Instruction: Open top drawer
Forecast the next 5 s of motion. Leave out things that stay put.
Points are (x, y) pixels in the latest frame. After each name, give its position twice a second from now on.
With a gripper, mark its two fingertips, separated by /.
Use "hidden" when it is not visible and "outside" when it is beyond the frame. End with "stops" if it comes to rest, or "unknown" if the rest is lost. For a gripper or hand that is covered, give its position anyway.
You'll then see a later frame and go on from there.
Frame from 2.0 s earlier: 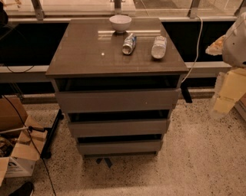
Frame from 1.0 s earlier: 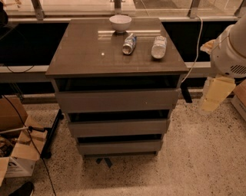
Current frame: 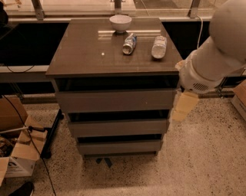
gray drawer: (118, 95) (118, 95) (118, 95) (118, 95) (118, 95) (118, 95) (118, 97) (118, 100) (118, 101) stops
robot gripper: (176, 67)/(175, 121) (166, 75)/(160, 124) (161, 79)/(155, 122) (157, 83)/(151, 121) (155, 84)/(148, 119) (153, 87)/(146, 117) (153, 91)/(149, 114) (153, 95)/(150, 111) (153, 97)/(151, 110) (153, 98)/(151, 110) (153, 100)/(152, 112)

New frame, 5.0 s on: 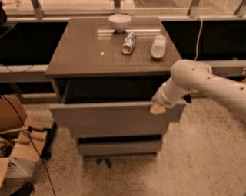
robot gripper: (153, 100)/(152, 112) (155, 102)/(153, 121) (162, 100)/(158, 139) (160, 102)/(157, 140) (159, 102)/(155, 139) (159, 103)/(155, 130) (159, 104)/(156, 123) (159, 104)/(157, 123) (159, 104)/(157, 123) (159, 104)/(156, 124) (159, 104)/(157, 133)

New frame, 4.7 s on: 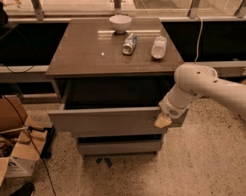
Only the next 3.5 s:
gray drawer: (118, 106) (118, 106) (118, 106) (118, 107) (119, 109) (119, 112) (119, 114) (120, 116)
robot gripper: (159, 104)/(156, 126) (159, 104)/(158, 137) (156, 105)/(157, 133) (154, 107)/(156, 125) (157, 112)/(159, 126) (159, 117)/(161, 127) (161, 120)/(163, 130) (162, 123)/(165, 133)

